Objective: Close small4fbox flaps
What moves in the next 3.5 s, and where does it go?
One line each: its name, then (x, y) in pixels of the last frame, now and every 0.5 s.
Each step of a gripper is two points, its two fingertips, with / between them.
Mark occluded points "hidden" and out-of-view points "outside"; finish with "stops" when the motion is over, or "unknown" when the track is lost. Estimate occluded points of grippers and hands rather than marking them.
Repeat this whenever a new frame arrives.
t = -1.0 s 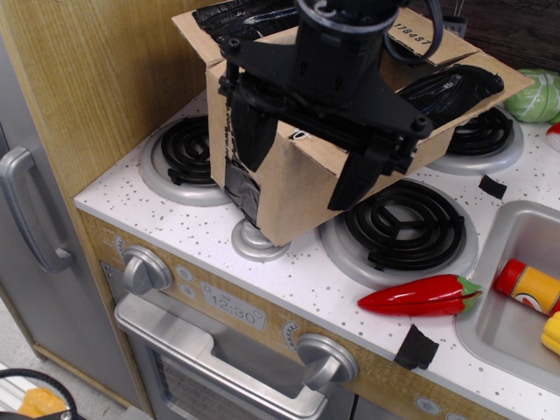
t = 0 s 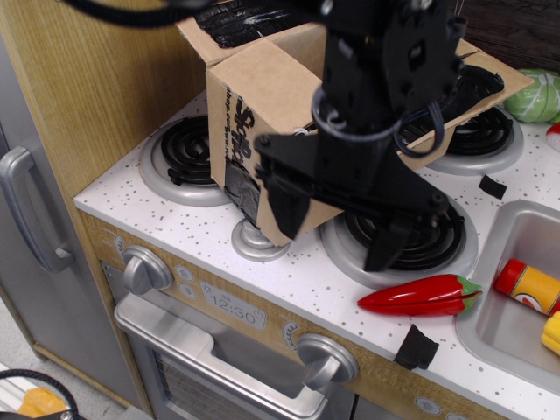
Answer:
black gripper: (291, 239)/(374, 270) (323, 249)/(398, 278) (330, 214)/(405, 249) (317, 153)/(387, 193) (320, 95)/(382, 144) (304, 88)/(359, 135) (291, 94)/(344, 138) (277, 98)/(326, 138)

